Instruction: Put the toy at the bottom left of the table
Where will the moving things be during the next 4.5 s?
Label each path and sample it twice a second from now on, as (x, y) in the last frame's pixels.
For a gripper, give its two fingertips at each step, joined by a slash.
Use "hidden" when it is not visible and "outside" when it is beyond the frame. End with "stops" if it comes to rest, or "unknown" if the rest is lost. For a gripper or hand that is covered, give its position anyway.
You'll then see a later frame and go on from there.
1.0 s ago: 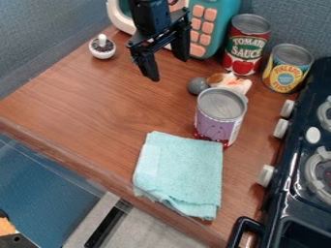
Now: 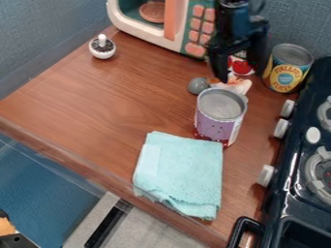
white and brown plush dog: (229, 84) (228, 85) (227, 85) (193, 80) (138, 71) (82, 62) (45, 69) (35, 91) (30, 101) (32, 101)
gray spoon with blue handle: (212, 85) (209, 85) (207, 86) (204, 88) (201, 92) (198, 96) (197, 99) stops
black robot gripper: (224, 83)/(259, 76) (228, 90)/(255, 84) (232, 97)/(251, 92) (203, 93)/(218, 88) (152, 82)/(164, 77) (100, 71)/(111, 65) (67, 77)/(76, 71) (59, 100)/(67, 94) (52, 107)/(64, 98) (51, 97)/(73, 80)

